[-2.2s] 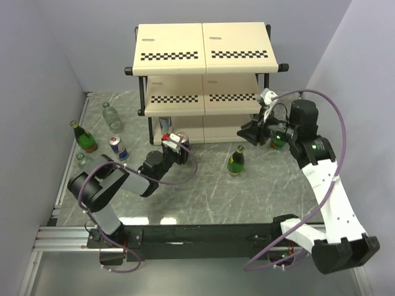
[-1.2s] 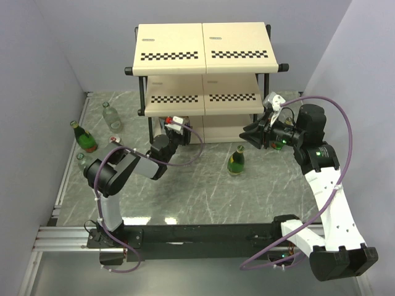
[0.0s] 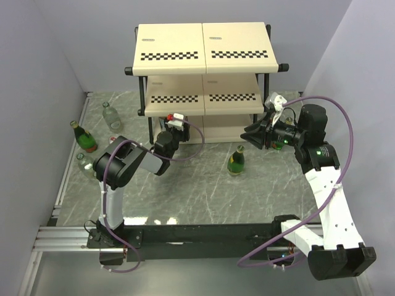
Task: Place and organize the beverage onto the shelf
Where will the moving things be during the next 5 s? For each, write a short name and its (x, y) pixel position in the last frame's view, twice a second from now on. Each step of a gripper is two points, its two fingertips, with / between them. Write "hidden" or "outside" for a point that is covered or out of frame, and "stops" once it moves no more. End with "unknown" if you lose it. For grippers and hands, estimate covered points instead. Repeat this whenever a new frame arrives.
robot's left gripper: (179, 120)/(190, 124) (178, 120)/(188, 123) (177, 120)/(188, 122) (176, 119)/(187, 122) (176, 120)/(187, 123) (174, 117)/(189, 120) (174, 118)/(190, 121) (173, 123)/(190, 127) (167, 130)/(187, 134) (142, 138)/(162, 136) (118, 157)/(134, 145)
robot's right gripper: (241, 134)/(244, 129) (241, 135)/(245, 129) (242, 135)/(245, 129) (242, 135)/(246, 129) (243, 134)/(246, 129) (243, 134)/(247, 128) (243, 134)/(247, 128) (243, 135)/(247, 129) (242, 137)/(246, 131) (232, 149)/(237, 137) (224, 155)/(228, 143)

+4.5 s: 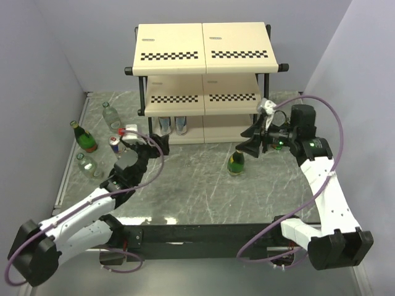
blue Red Bull can: (118, 148) hidden hidden hidden hidden hidden hidden (165, 168) (185, 162) hidden hidden
robot's left gripper: (146, 136)/(167, 135) (118, 155)/(135, 144) (113, 154)/(129, 142) (111, 150)/(128, 139) (110, 151)/(125, 142) (112, 151)/(122, 145) (125, 154)/(137, 149) (161, 168)/(171, 171) (185, 150)/(195, 155) (192, 137)/(203, 141) (192, 131)/(203, 135)
robot's right gripper: (235, 147)/(240, 135) (224, 155)/(228, 143) (224, 155)/(228, 143) (224, 155)/(228, 143) (224, 156)/(228, 144) (226, 155)/(229, 143) (226, 154)/(230, 143) (227, 154)/(230, 142) (229, 152)/(233, 141) stops

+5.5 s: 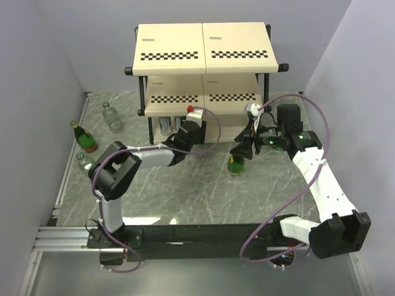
blue Red Bull can: hidden hidden hidden hidden hidden (189, 171) (193, 174) (195, 171) (195, 169) (196, 166) (195, 162)
robot's left gripper: (192, 128)/(203, 131) (191, 126)/(202, 129) (191, 126)/(202, 128) (189, 134)/(201, 137) (185, 154)/(195, 161) (191, 168)/(195, 180) (197, 168)/(201, 180) (198, 166)/(202, 178) (200, 163)/(204, 175) (201, 160)/(205, 172) (199, 156)/(204, 167)
robot's right gripper: (230, 151)/(234, 140) (231, 151)/(235, 139) (231, 151)/(235, 139) (231, 151)/(235, 139) (230, 157)/(233, 144) (216, 179)/(213, 163) (208, 182)/(205, 167) (204, 183)/(202, 172) (204, 184)/(201, 173) (202, 182)/(198, 172) (202, 180)/(199, 167)

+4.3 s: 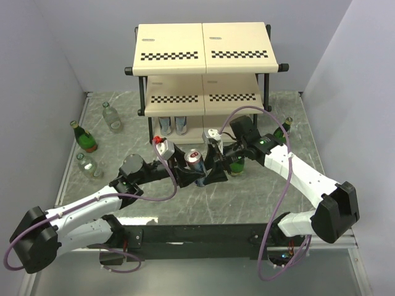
blue Red Bull can: (196, 167) (195, 164) (189, 160) (191, 156) (194, 149) (197, 141) (197, 135) (196, 129) (196, 126) stops
robot's left gripper: (202, 161)/(205, 173) (201, 158)/(205, 170) (189, 154)/(197, 162) (186, 152)/(196, 158) (189, 144)/(200, 149) (194, 135)/(204, 140) (193, 131)/(204, 135) (194, 123)/(205, 126) (194, 121)/(205, 124) (193, 118)/(204, 121) (192, 118)/(203, 120)
robot's right gripper: (202, 183)/(199, 172) (201, 181)/(197, 171) (217, 166)/(217, 152) (227, 156)/(229, 141) (227, 157)/(230, 141) (228, 157)/(230, 141) (227, 158)/(230, 143) stops

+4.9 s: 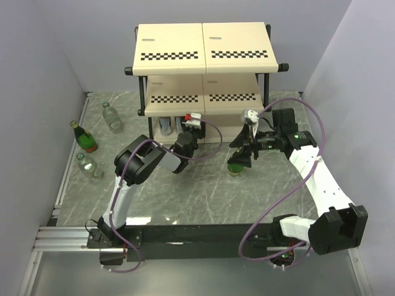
robot's left gripper: (192, 118)/(203, 120) (189, 118)/(205, 121) (190, 120)/(209, 124) (189, 123)/(209, 128) (184, 136)/(205, 143) (175, 139)/(190, 155) (169, 140)/(185, 153) (151, 147)/(169, 158) (150, 148)/(168, 158) stops
robot's right gripper: (227, 161)/(229, 146) (227, 161)/(229, 146) (227, 161)/(229, 146) (228, 160)/(229, 145) (228, 160)/(230, 145) (236, 153)/(243, 134) (241, 152)/(249, 132) (243, 151)/(250, 137) (240, 143)/(251, 131) (235, 145)/(246, 134) (234, 146)/(245, 135)

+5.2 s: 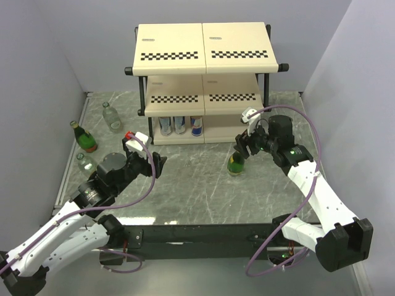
green glass bottle: (236, 162) (236, 162) (236, 162) (236, 162) (236, 162) (236, 162) (237, 163) (238, 165) (241, 168) (242, 165) (239, 161)
robot's left gripper: (148, 148)/(166, 157) (148, 148)/(166, 157) (147, 148)/(166, 157) (147, 148)/(166, 157) (147, 147)/(165, 157) (147, 147)/(165, 156) (147, 147)/(165, 156) (147, 147)/(165, 156) (147, 147)/(167, 158) (169, 155)/(183, 171) (196, 156)/(207, 173)
robot's right gripper: (234, 147)/(245, 136) (233, 149)/(243, 138) (233, 153)/(242, 143) (233, 153)/(241, 144) (234, 153)/(241, 146) (234, 156)/(241, 149) (235, 155)/(240, 150) (236, 157)/(240, 152) (239, 160)/(243, 155) (241, 157)/(245, 152) (239, 151)/(244, 147)

